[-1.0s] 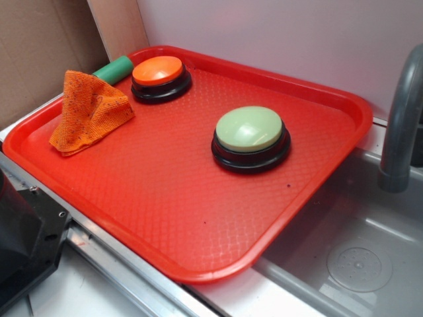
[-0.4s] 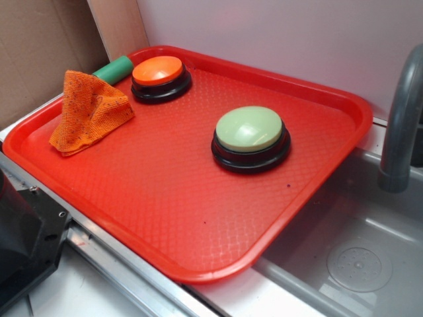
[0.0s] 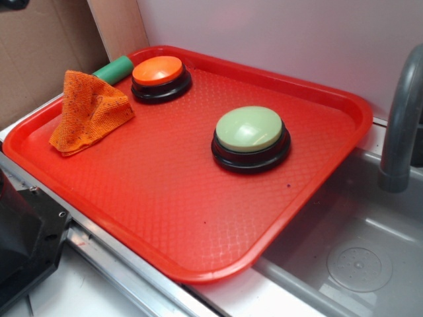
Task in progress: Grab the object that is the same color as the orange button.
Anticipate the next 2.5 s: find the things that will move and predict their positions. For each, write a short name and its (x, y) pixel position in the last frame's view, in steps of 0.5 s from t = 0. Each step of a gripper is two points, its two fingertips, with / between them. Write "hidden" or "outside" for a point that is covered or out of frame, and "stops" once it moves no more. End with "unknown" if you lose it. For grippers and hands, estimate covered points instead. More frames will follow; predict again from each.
robot's right gripper: outside/(18, 8) outside/(39, 46) (11, 84)/(60, 78) (42, 104)/(85, 99) (65, 117)/(93, 115) (66, 103)/(79, 101)

